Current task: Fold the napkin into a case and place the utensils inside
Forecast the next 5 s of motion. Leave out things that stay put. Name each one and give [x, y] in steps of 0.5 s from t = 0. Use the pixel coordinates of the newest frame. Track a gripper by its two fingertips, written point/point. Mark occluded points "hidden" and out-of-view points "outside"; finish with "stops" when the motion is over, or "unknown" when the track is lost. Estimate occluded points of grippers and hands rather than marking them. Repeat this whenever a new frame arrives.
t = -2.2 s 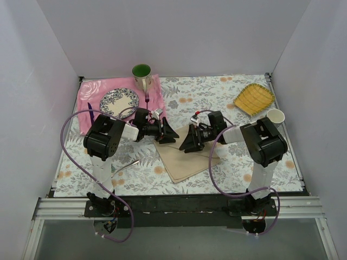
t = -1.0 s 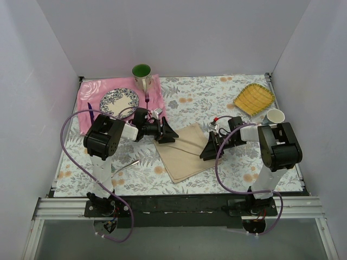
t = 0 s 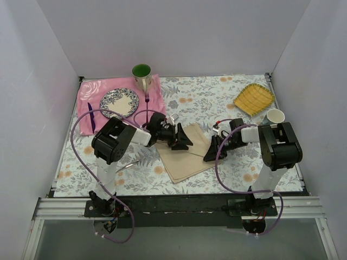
beige cloth napkin: [187, 152] [187, 152] [187, 152] [187, 152] [187, 152] [186, 152] [186, 152] [187, 157] [189, 156] [187, 150] [185, 144]
robot's left gripper: [188, 148]/[192, 144] [174, 142]/[178, 138] [170, 138]/[173, 134] [175, 140]/[178, 136] [173, 142]/[177, 138] [174, 141]/[178, 138] [171, 134]/[176, 133] [160, 138]/[166, 142] [169, 159]/[170, 167] [167, 145]/[171, 152] [163, 138]/[167, 150]
robot's right gripper: [204, 159]/[205, 160] [204, 159]/[205, 160] [201, 156]/[204, 157] [187, 148]/[191, 149] [198, 155]/[203, 158] [200, 146]/[201, 147] [200, 140]/[201, 139] [204, 153]/[206, 152] [208, 154]/[210, 151] [204, 146]/[207, 142] [210, 160]/[211, 143]

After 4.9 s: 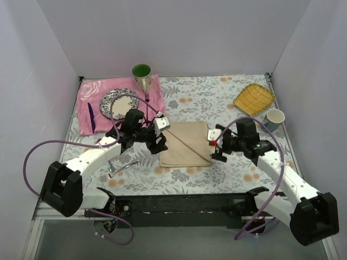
robot's left gripper: [163, 136]/[168, 148] [161, 145]/[166, 156] [160, 145]/[166, 156] [161, 146]/[165, 156] [161, 146]/[165, 156] [161, 150]/[165, 161] [162, 163]/[162, 174] [166, 159]/[166, 171] [168, 160]/[168, 169] [170, 158]/[170, 168] [177, 159]/[179, 174]
robot's right gripper: [210, 155]/[212, 137] [211, 168]/[209, 154] [209, 168]/[207, 161] [208, 166]/[206, 160] [211, 167]/[209, 159] [209, 161]/[209, 161] [209, 159]/[209, 159] [207, 155]/[207, 155] [205, 149]/[205, 149] [204, 144]/[204, 144] [203, 143]/[203, 143]

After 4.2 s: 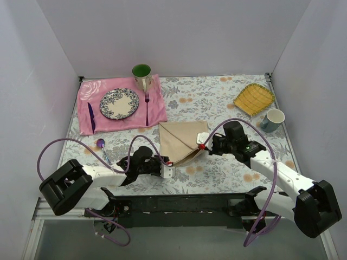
beige cloth napkin: [183, 142] [183, 142] [182, 141] [182, 140] [182, 139] [182, 139] [186, 152] [190, 173] [186, 161] [186, 154] [187, 153]
robot's left gripper: [169, 161]/[169, 168] [171, 159]/[171, 173] [178, 155]/[181, 167] [166, 157]/[169, 164] [166, 160]/[166, 161] [169, 151]/[169, 152] [170, 153]/[170, 154] [174, 161]/[174, 163] [165, 142]/[165, 143] [159, 125]/[166, 130] [168, 154]/[171, 162]
robot's right gripper: [204, 146]/[204, 146] [203, 142]/[203, 142] [203, 142]/[203, 142] [204, 141]/[204, 141] [204, 142]/[204, 142] [205, 138]/[205, 138] [209, 139]/[209, 139] [208, 143]/[208, 143] [203, 137]/[203, 137] [204, 117]/[209, 110] [203, 141]/[204, 140]

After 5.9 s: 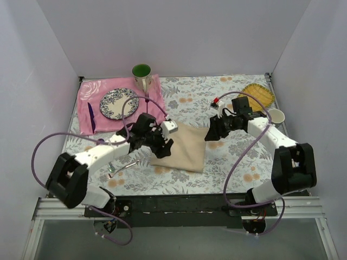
robot's left gripper: [166, 145]/[171, 154] [191, 167]/[190, 179] [196, 168]/[196, 171] [197, 157]/[197, 158] [194, 159]/[195, 167] [182, 154]/[185, 162] [176, 159]/[179, 166] [167, 161]/[168, 171] [174, 150]/[178, 159] [176, 149]/[180, 156] [174, 155]/[176, 161]
robot's right gripper: [204, 139]/[208, 137] [204, 145]/[205, 145] [203, 146]/[204, 146] [203, 140]/[205, 140] [204, 140]/[206, 139] [204, 126]/[208, 125] [203, 133]/[206, 132] [205, 144]/[208, 142] [200, 134]/[206, 134] stops

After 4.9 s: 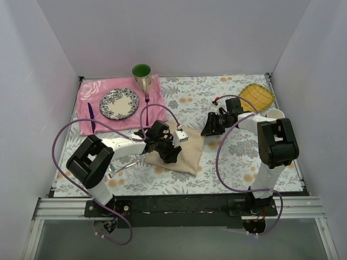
robot's left gripper: [174, 155]/[177, 161] [174, 155]/[176, 161] [174, 156]/[176, 161] [174, 156]/[176, 161] [174, 156]/[175, 160] [172, 157]/[175, 165] [176, 138]/[180, 141] [177, 129]/[180, 131] [174, 133]/[178, 134] [170, 137]/[175, 142] [166, 157]/[170, 163]
robot's right gripper: [201, 134]/[206, 134] [201, 128]/[205, 128] [201, 127]/[204, 127] [202, 129]/[202, 129] [205, 123]/[205, 123] [203, 129]/[208, 129] [199, 126]/[199, 126] [199, 140]/[199, 140] [198, 135]/[199, 135] [194, 137]/[195, 137] [195, 130]/[197, 130]

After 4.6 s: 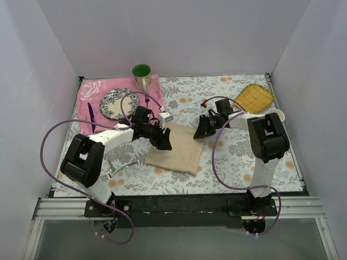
beige cloth napkin: [177, 148] [185, 146] stops
robot's left gripper: [167, 144]/[172, 149] [169, 158]/[173, 164] [171, 150]/[177, 151] [172, 170]/[181, 163] [167, 166]/[175, 159] [172, 161]/[181, 157] [167, 163]/[174, 157] [175, 161]/[181, 163] [176, 163]/[183, 164] [176, 163]/[183, 164] [177, 159]/[185, 164]
robot's right gripper: [194, 137]/[196, 137] [194, 128]/[198, 128] [189, 151]/[194, 151] [188, 160]/[194, 163] [194, 157]/[198, 158] [187, 166]/[192, 166] [194, 165]/[198, 166] [188, 146]/[192, 148] [193, 135]/[197, 140] [195, 121]/[200, 126] [196, 117]/[201, 117]

